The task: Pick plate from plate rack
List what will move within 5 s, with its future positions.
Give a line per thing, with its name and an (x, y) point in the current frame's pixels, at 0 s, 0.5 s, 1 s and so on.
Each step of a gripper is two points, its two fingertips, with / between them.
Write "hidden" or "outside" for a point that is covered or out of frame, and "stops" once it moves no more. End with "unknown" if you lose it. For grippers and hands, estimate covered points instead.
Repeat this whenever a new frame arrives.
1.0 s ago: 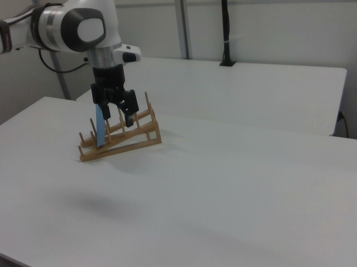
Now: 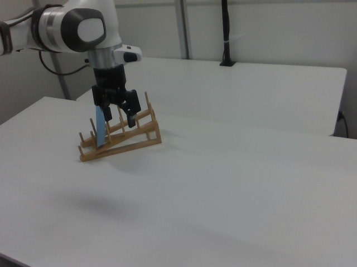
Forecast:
blue plate: (100, 121) (100, 121) (100, 121) (100, 121) (100, 120) (99, 119) (100, 108) (101, 87) (119, 124) (138, 167) (146, 183)
gripper: (132, 126)/(111, 121) (124, 112)/(101, 111) (109, 94)/(92, 100) (99, 95)/(88, 102) (100, 100)/(94, 105) (100, 100)/(98, 102) (100, 93)/(99, 95) (109, 71)/(108, 72) (141, 111)/(139, 110) (165, 167)/(162, 166) (177, 196)/(176, 195)

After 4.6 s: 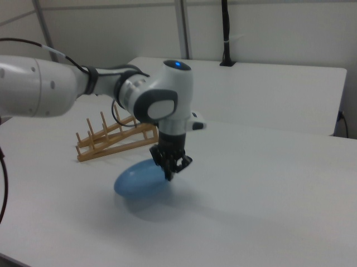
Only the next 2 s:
blue plate: (143, 179) (147, 185) (149, 189) stops
gripper: (170, 178)/(167, 177) (180, 197)/(174, 195) (187, 173)/(165, 166) (153, 137)/(130, 134) unknown

